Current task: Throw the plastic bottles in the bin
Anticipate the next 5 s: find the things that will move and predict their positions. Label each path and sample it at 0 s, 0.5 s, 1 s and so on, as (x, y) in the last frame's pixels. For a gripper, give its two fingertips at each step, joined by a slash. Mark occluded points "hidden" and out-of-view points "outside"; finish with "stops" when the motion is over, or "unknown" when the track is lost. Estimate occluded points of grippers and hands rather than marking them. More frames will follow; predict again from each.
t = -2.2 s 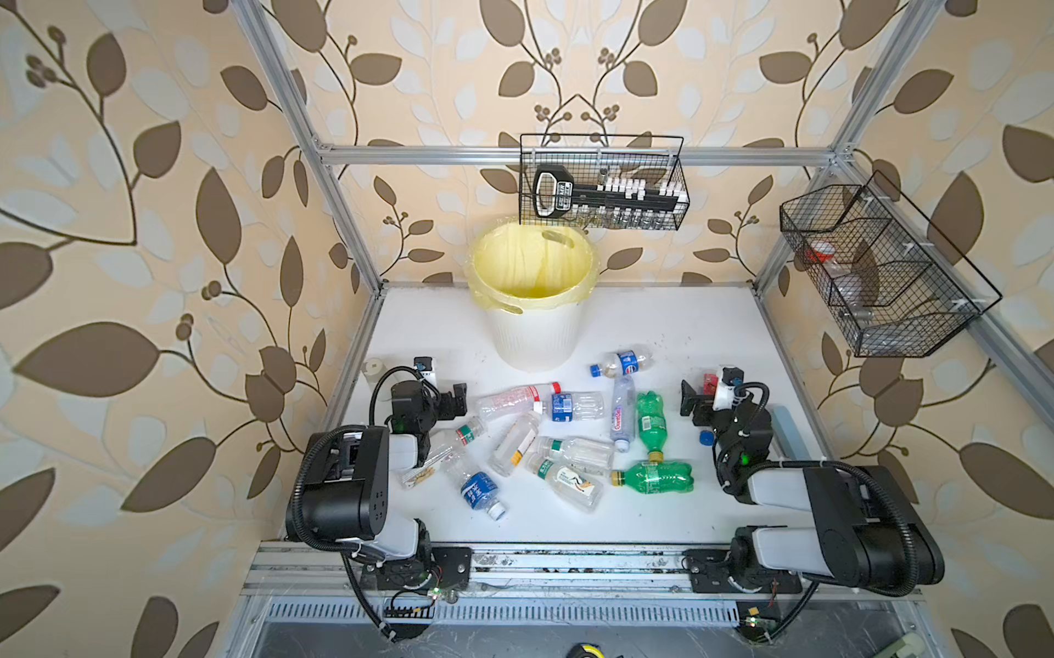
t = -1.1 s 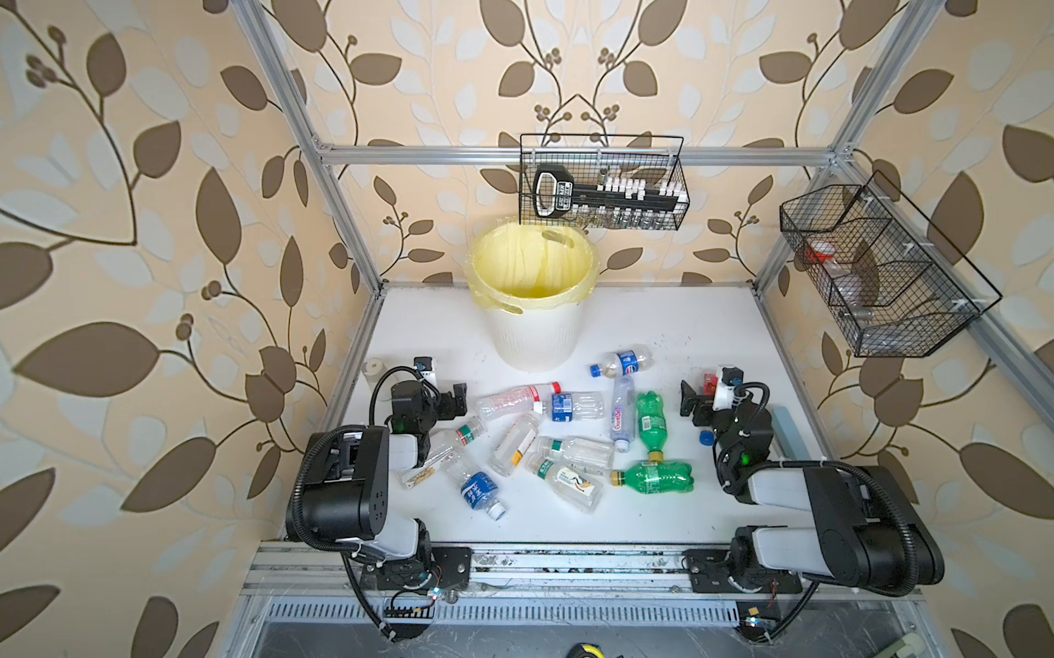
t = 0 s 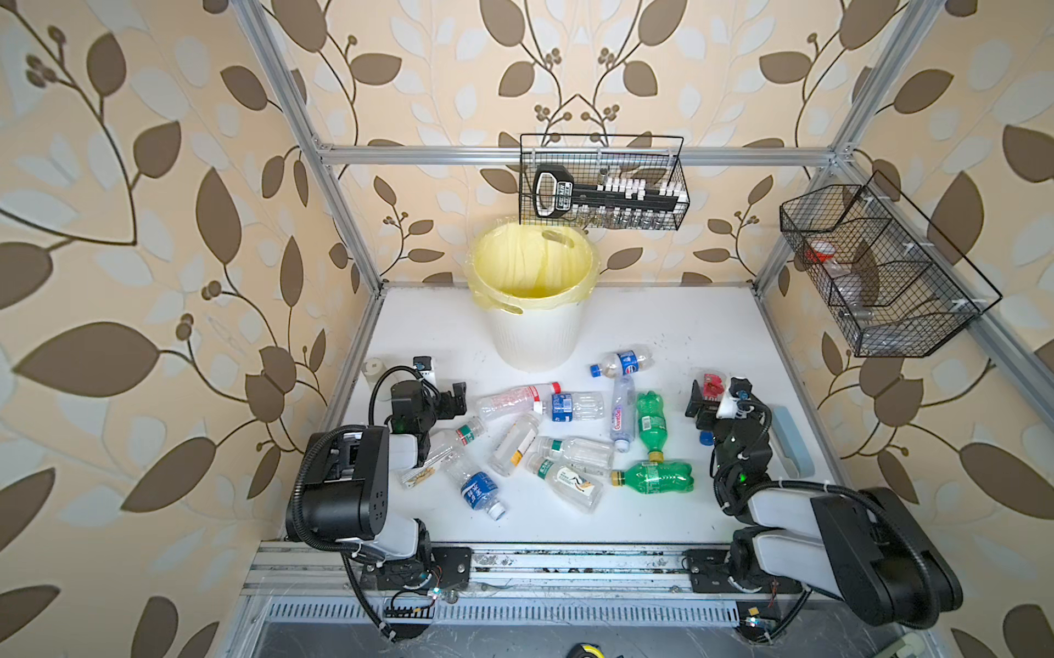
blue-capped bottle with red and blue label: (708, 405) (708, 405) (708, 405) (708, 405) (708, 405) (708, 405) (706, 402) (694, 392) (666, 370) (642, 338) (621, 303)
left gripper: (459, 385)/(463, 388) (453, 376)/(458, 379) (450, 366)/(457, 370) (455, 387)/(466, 395) (455, 404)/(468, 413) (450, 410)/(464, 417) stops
right gripper: (693, 380)/(698, 383) (702, 372)/(707, 375) (716, 352)/(724, 355) (705, 364)/(718, 367) (698, 375)/(718, 380) (696, 382)/(718, 387) (695, 382)/(717, 387) (683, 381)/(705, 382) (655, 370)/(680, 367) (633, 341)/(660, 340) (613, 306)/(644, 306)

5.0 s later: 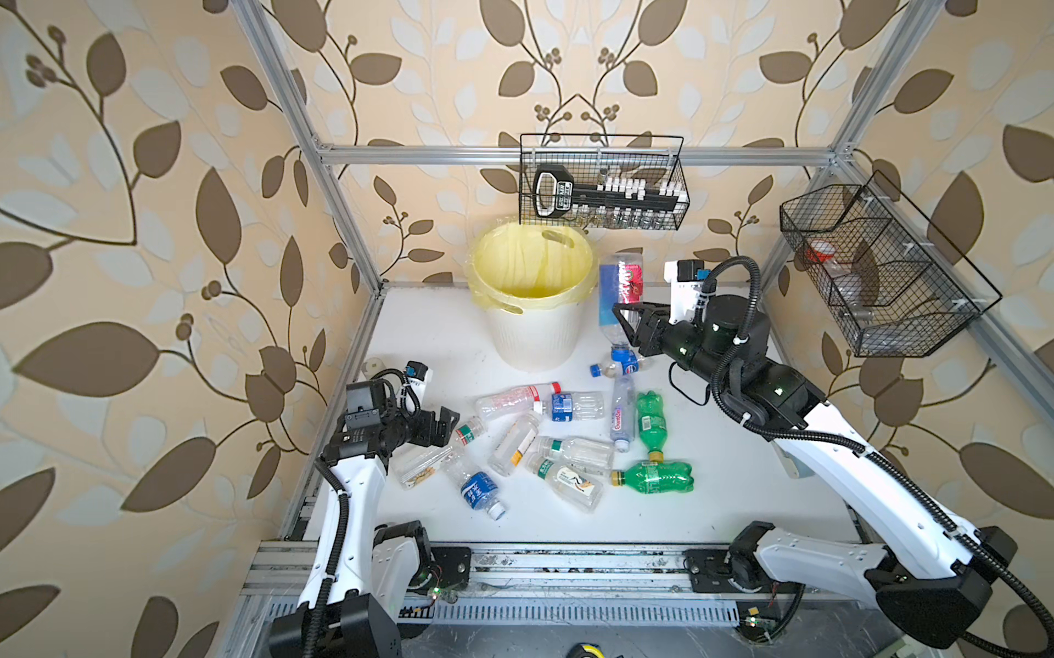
blue-capped bottle with red and blue label: (621, 303) (615, 289) (572, 271) (516, 248) hidden hidden hidden hidden hidden hidden hidden
left gripper: (443, 406)/(459, 415) (442, 404)/(459, 412) (439, 391)/(458, 399) (437, 386)/(459, 394) (439, 395)/(461, 406) (441, 411)/(459, 425) (441, 434)/(455, 450) (439, 441)/(449, 457) (435, 452)/(447, 467) stops
right gripper: (613, 306)/(644, 306) (607, 295)/(641, 293) (566, 262)/(597, 262) (538, 234)/(566, 237) (584, 298)/(610, 300) (603, 358)/(629, 359) (616, 383)/(641, 384) (632, 393)/(655, 395) stops

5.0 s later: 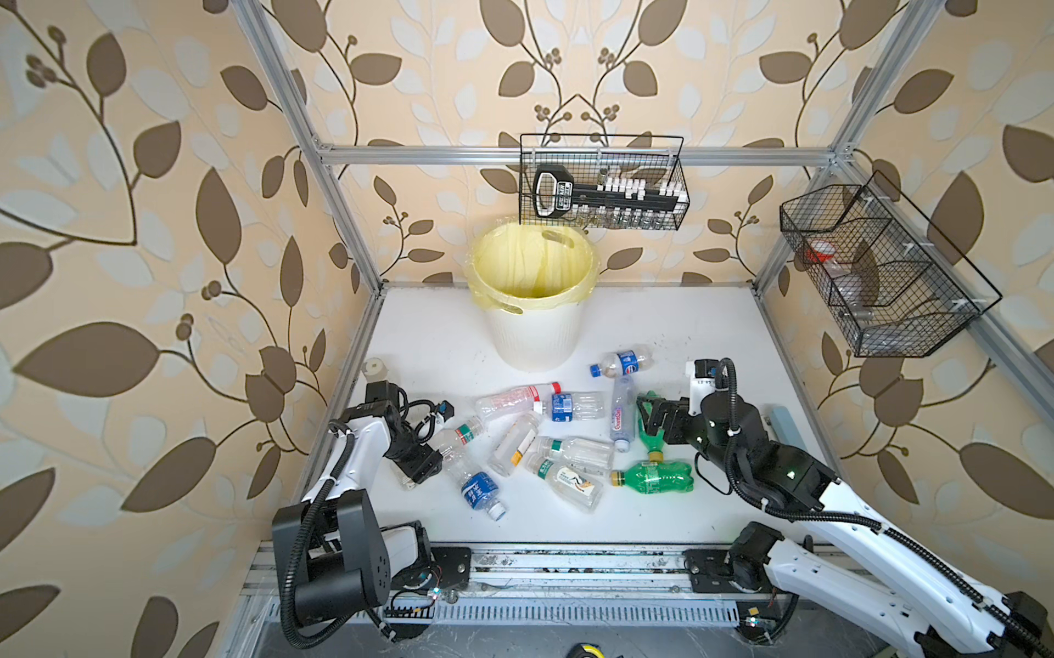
clear bottle with green neck band: (435, 454) (436, 446) (438, 437) (438, 421) (436, 397) (432, 369) (427, 326) (417, 282) (414, 267) (483, 261) (542, 258)
left gripper: (433, 452)/(443, 464) (433, 446)/(443, 458) (433, 440)/(443, 451) (431, 423)/(443, 436) (428, 400)/(443, 415) (421, 377)/(445, 390) (410, 338)/(445, 346) (398, 295)/(438, 299) (394, 279)/(435, 281) (459, 242)/(492, 248) (501, 213)/(529, 222)
right gripper: (636, 398)/(659, 400) (638, 400)/(661, 401) (641, 401)/(664, 403) (643, 403)/(666, 405) (648, 410)/(671, 412) (654, 416)/(677, 420) (662, 419)/(683, 424) (665, 417)/(687, 422) (665, 412)/(687, 417) (672, 414)/(693, 420) (677, 417)/(697, 423)

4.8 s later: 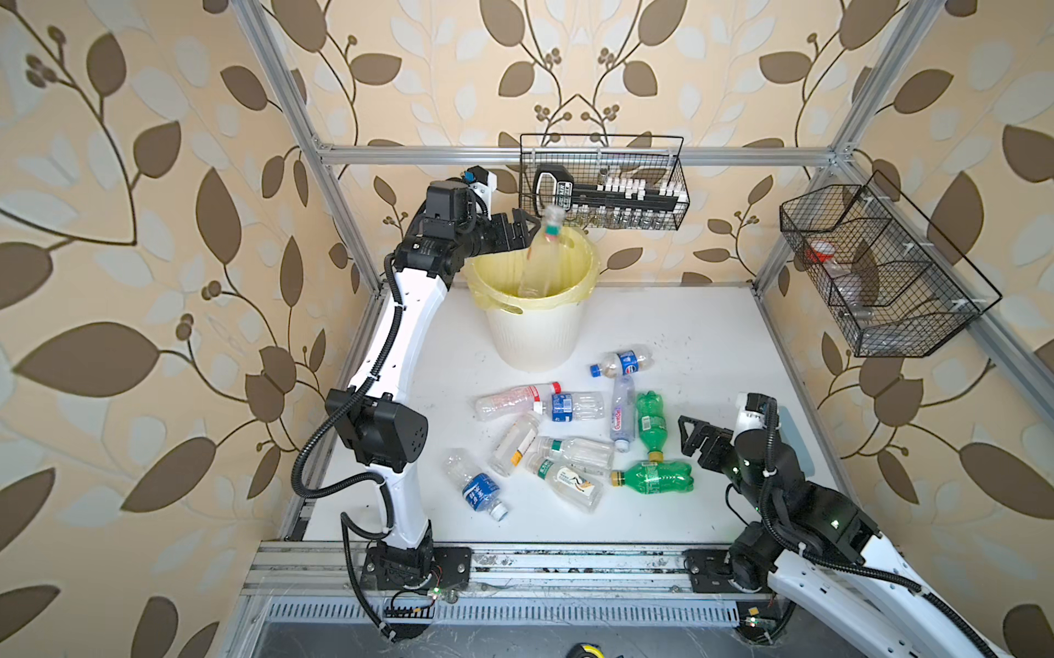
left gripper: (514, 211)/(540, 220) (481, 215)/(512, 224) (478, 296)/(497, 303) (471, 330)/(487, 336) (465, 363)/(477, 370) (461, 387)/(471, 393) (459, 403)/(471, 410) stops
right gripper: (679, 416)/(698, 423) (675, 418)/(695, 423) (677, 415)/(695, 421) (678, 424)/(696, 425) (678, 434)/(698, 429) (670, 451)/(692, 441) (657, 464)/(679, 449) (654, 470)/(675, 456) (650, 472)/(672, 457) (653, 473)/(673, 474) (659, 470)/(678, 479)

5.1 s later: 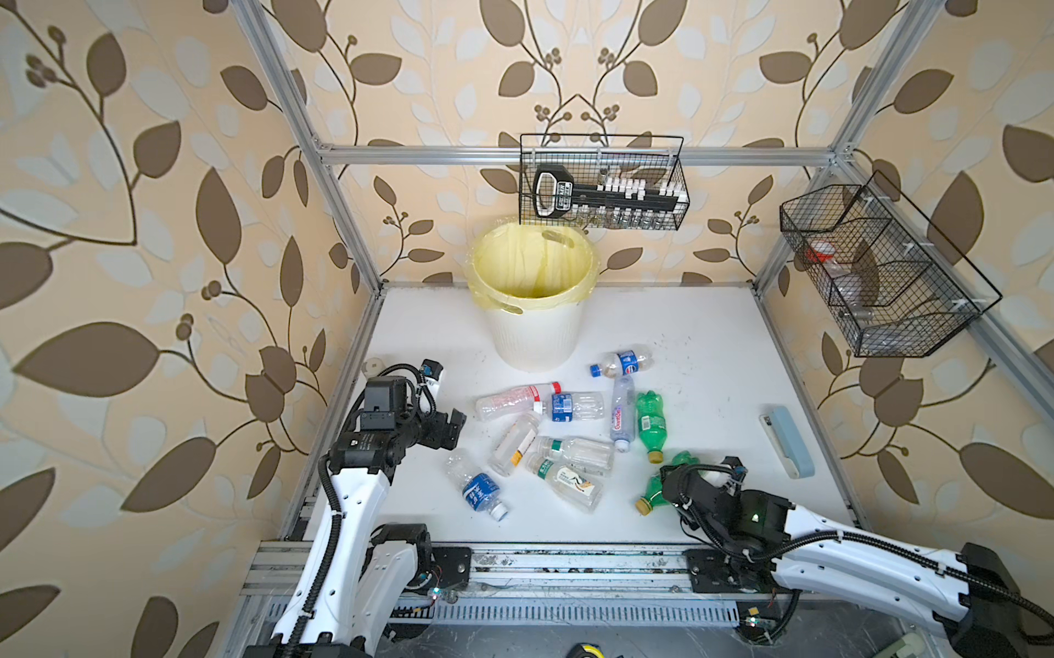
green bottle with yellow cap: (669, 482) (672, 467) (668, 442) (664, 416) (658, 388) (651, 347) (646, 315) (649, 327) (546, 257) hidden hidden
right gripper: (660, 469)/(679, 479) (660, 455)/(682, 463) (654, 431)/(680, 436) (649, 406)/(676, 411) (642, 380)/(671, 385) (633, 339)/(665, 343) (628, 307)/(662, 310) (632, 319)/(664, 324) (543, 223)/(569, 228) (563, 248)/(595, 252) (600, 312)/(631, 315)

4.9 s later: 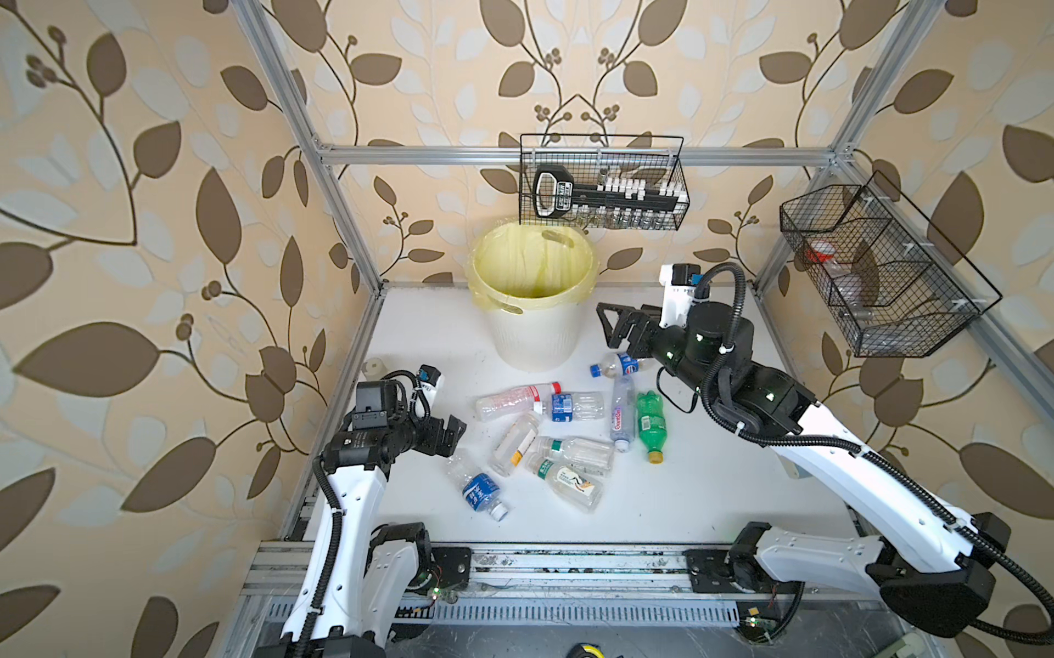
left gripper: (451, 416)/(466, 424) (455, 437)/(469, 448) (456, 466)/(471, 479) (454, 473)/(470, 489) (452, 484)/(466, 499) (455, 486)/(466, 500) (458, 489)/(468, 502) (461, 496)/(471, 509) (463, 492)/(468, 508) (463, 491)/(465, 511) (464, 479)/(470, 499)
right gripper: (598, 304)/(629, 308) (610, 343)/(637, 346) (614, 368)/(641, 370) (629, 385)/(654, 389) (636, 394)/(659, 397) (636, 398)/(659, 400) (636, 400)/(659, 401) (636, 400)/(659, 402) (637, 402)/(660, 403) (642, 403)/(665, 405) (647, 404)/(670, 406)

